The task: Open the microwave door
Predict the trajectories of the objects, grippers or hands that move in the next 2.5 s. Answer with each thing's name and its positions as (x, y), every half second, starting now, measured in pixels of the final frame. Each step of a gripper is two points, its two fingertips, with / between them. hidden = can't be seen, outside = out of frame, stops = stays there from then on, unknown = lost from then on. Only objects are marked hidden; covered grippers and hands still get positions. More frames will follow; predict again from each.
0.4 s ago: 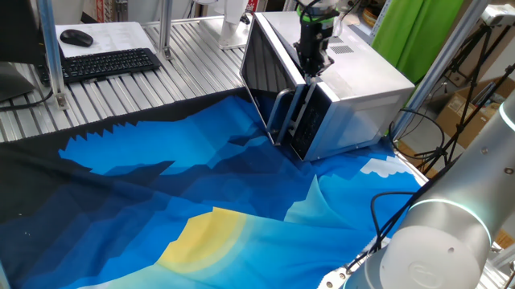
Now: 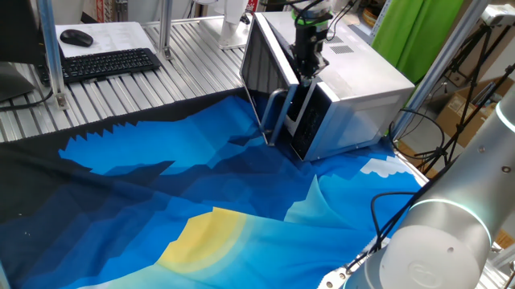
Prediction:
microwave door: (268, 78) (260, 78) (255, 78) stops
gripper: (304, 84)/(304, 84) (289, 87)/(289, 87) (279, 88)/(279, 88) (271, 90)/(271, 90) (256, 99)/(256, 99) (239, 117)/(239, 117)

